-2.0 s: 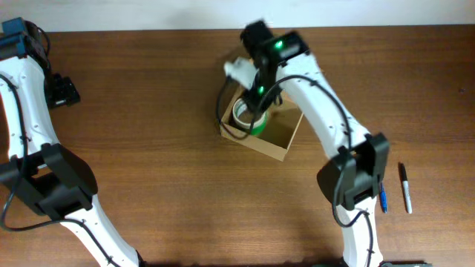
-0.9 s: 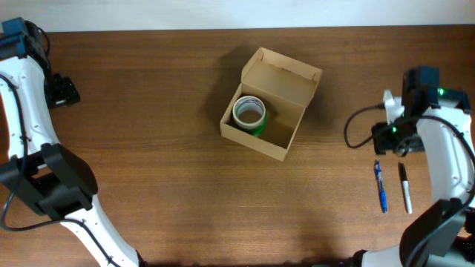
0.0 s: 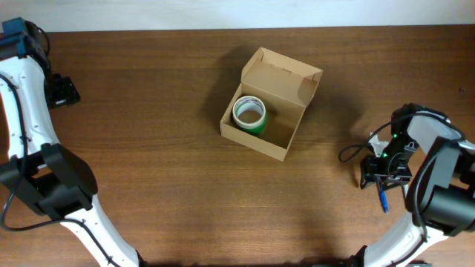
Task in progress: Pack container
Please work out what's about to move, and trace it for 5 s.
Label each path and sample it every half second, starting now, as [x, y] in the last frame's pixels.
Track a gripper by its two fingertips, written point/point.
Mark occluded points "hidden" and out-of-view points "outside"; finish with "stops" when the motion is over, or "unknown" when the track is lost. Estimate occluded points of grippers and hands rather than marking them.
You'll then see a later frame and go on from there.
blue pen: [381, 186] [381, 186] [387, 186] [387, 186] [386, 162] [381, 76] [281, 90] [268, 111] [258, 128] hidden hidden
robot's right gripper: [363, 188]/[383, 189] [371, 185]/[389, 187] [379, 179]/[391, 180] [386, 179]/[386, 179] [385, 156]/[385, 156] [375, 66]/[376, 66] [273, 87]/[273, 87] [253, 112]/[253, 112] [252, 131]/[252, 130] [251, 140]/[254, 134] [245, 120]/[250, 110]

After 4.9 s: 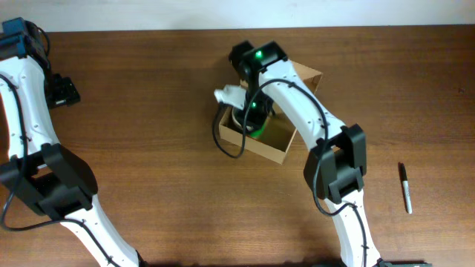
white marker with black cap: [405, 188] [405, 188] [405, 188] [405, 188] [405, 188] [405, 188] [405, 188] [408, 179] [424, 135] [350, 76] [287, 88]
robot's right gripper: [247, 130]/[251, 122] [301, 86]/[317, 70] [420, 140]/[460, 140] [401, 157]/[428, 157] [398, 170]/[423, 170] [401, 185]/[424, 187] [397, 190]/[416, 191] [404, 190]/[404, 190] [418, 140]/[418, 140] [352, 63]/[352, 63] [272, 96]/[272, 95]

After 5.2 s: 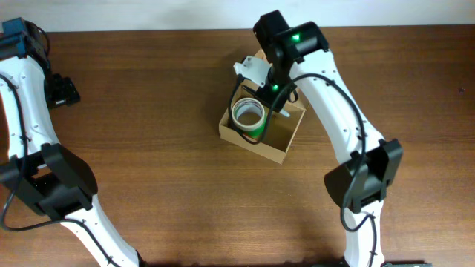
cardboard box with hinged lid: [270, 106] [270, 106] [271, 109] [271, 109] [271, 111] [271, 111] [271, 111] [271, 111] [263, 105] [258, 101] [257, 101]
white marker with black cap: [266, 101] [265, 125] [254, 139] [254, 140] hidden hidden hidden hidden hidden hidden hidden
robot's left gripper: [27, 119]/[69, 106] [27, 119]/[69, 106] [28, 119]/[69, 106] [27, 119]/[69, 106] [28, 119]/[69, 106] [27, 117]/[68, 104] [82, 90]/[111, 70] [152, 77]/[180, 74] [159, 77]/[189, 78] [161, 72]/[181, 72] [207, 85]/[207, 85]
robot's right gripper: [268, 103]/[268, 103] [266, 127]/[266, 126] [254, 141]/[255, 140] [253, 144]/[255, 141] [248, 131]/[254, 121] [285, 59]/[285, 59] [369, 65]/[369, 65] [342, 111]/[342, 111] [303, 95]/[303, 95] [289, 89]/[289, 89] [307, 85]/[307, 85]

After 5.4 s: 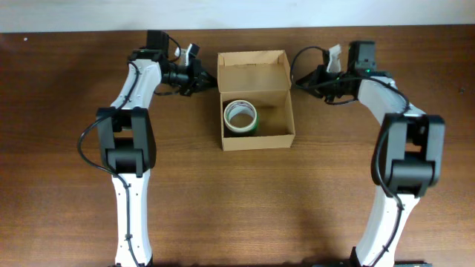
cardboard box with hinged lid: [256, 100] [256, 97] [253, 93] [253, 102] [254, 106] [254, 107] [255, 108] [255, 108] [255, 108] [255, 111] [255, 114]
robot's left gripper: [220, 81]/[220, 81] [230, 76]/[230, 76] [233, 66]/[233, 66] [239, 44]/[239, 44] [239, 64]/[239, 64] [242, 68]/[242, 68] [245, 71]/[245, 71] [244, 71]/[244, 71] [244, 71]/[244, 71] [243, 72]/[243, 72] [237, 82]/[237, 82]
robot's right gripper: [296, 84]/[296, 84] [287, 80]/[287, 80] [285, 60]/[285, 60] [277, 49]/[277, 49] [272, 36]/[272, 36] [273, 25]/[273, 25] [272, 26]/[272, 26] [272, 26]/[271, 27] [272, 32]/[273, 37] [283, 56]/[287, 58] [285, 68]/[285, 68]

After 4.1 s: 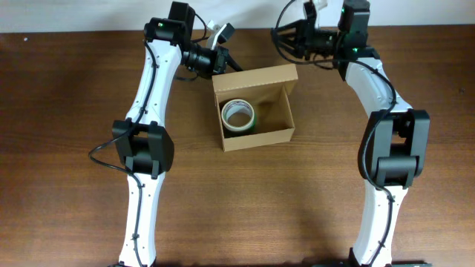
cardboard box with hinged lid: [255, 108] [255, 111] [255, 115] stops
robot's left gripper: [244, 71]/[244, 71] [242, 73]/[242, 73] [237, 83]/[237, 83] [237, 92]/[237, 92] [231, 97]/[231, 97] [223, 105]/[223, 105] [223, 114]/[223, 114] [217, 88]/[217, 88] [143, 53]/[149, 52] [121, 54]/[157, 52] [121, 54]/[157, 52]
robot's right gripper: [272, 37]/[273, 42] [285, 58]/[287, 59] [284, 70]/[284, 70] [285, 95]/[286, 95] [295, 94]/[295, 94] [292, 113]/[292, 113] [291, 116]/[291, 116] [299, 94]/[299, 94] [360, 65]/[364, 65] [344, 63]/[377, 67] [345, 64]/[379, 68]

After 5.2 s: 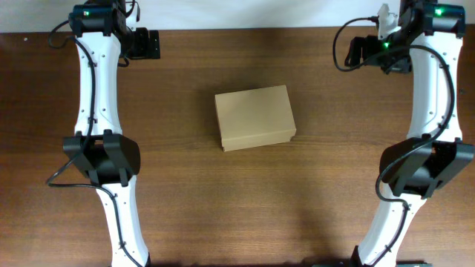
robot's left gripper: [121, 54]/[157, 52] [121, 54]/[157, 52] [121, 54]/[157, 52] [121, 54]/[157, 52] [121, 54]/[157, 52] [121, 54]/[157, 52] [121, 54]/[157, 52] [100, 69]/[148, 72] [47, 105]/[107, 94] [87, 145]/[134, 137] [85, 160]/[132, 150]
robot's right gripper: [345, 60]/[380, 62] [332, 40]/[373, 32] [340, 137]/[384, 129] [334, 163]/[376, 157] [341, 162]/[382, 161] stops

